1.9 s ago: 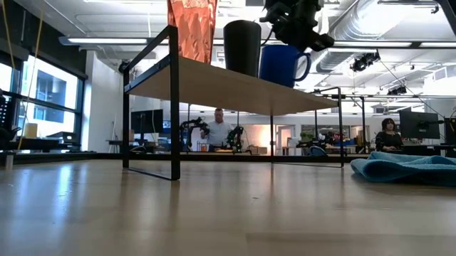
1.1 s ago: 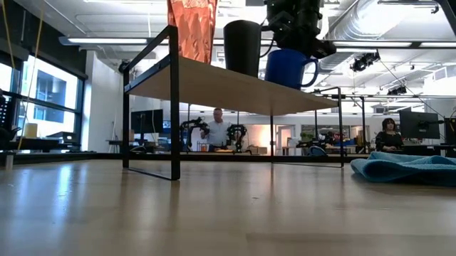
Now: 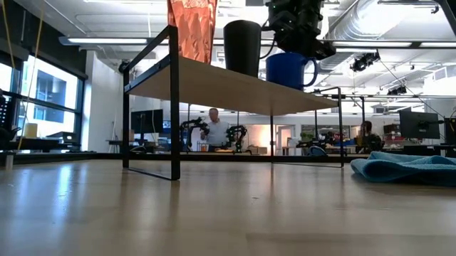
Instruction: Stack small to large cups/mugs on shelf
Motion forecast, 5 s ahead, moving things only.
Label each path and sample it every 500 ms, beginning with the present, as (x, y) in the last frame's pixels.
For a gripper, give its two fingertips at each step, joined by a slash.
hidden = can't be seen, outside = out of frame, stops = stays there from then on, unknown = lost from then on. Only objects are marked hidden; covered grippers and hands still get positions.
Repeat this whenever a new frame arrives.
robot's right gripper: (296, 69)/(299, 70) (296, 69)/(300, 71) (294, 70)/(297, 72) (289, 70)/(292, 72) (286, 71)/(288, 72) (289, 71)/(291, 72) (288, 71)/(289, 73) (287, 71)/(290, 73) (285, 71)/(290, 74) (282, 49)/(287, 53) outside

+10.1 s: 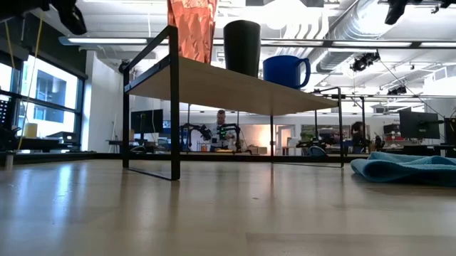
robot's right gripper: outside outside outside (366, 10)/(359, 20) (360, 21)/(355, 30) (356, 28)/(352, 37) (354, 30)/(351, 39) (353, 32)/(350, 41) (353, 32)/(351, 39) (352, 33)/(351, 41) (351, 39)/(349, 47)

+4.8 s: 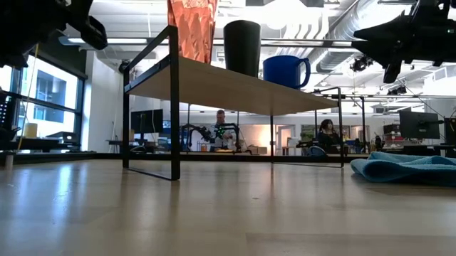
robot's left gripper: outside outside outside (110, 7)/outside (116, 43)/(112, 36) (112, 55)/(106, 49) (113, 35)/(107, 28) outside outside outside outside
robot's right gripper: (352, 36)/(350, 44) (351, 40)/(349, 48) (354, 27)/(352, 35) (352, 36)/(350, 44) (352, 38)/(350, 46) (351, 43)/(349, 51) (354, 53)/(351, 61) (355, 52)/(352, 60) (358, 65)/(354, 72) (362, 70)/(356, 76) (360, 93)/(355, 99)

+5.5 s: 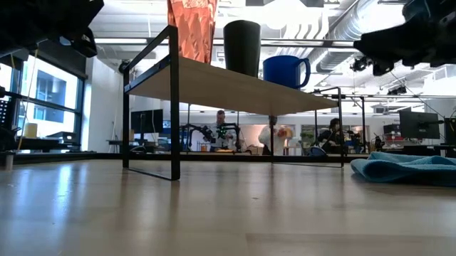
robot's left gripper: outside outside outside outside outside outside (112, 15)/(107, 8) (118, 37)/(114, 32) (119, 44)/(115, 39) stops
robot's right gripper: (358, 41)/(352, 46) (380, 6)/(370, 13) (373, 18)/(365, 23) (368, 47)/(361, 51) (375, 57)/(366, 61) stops

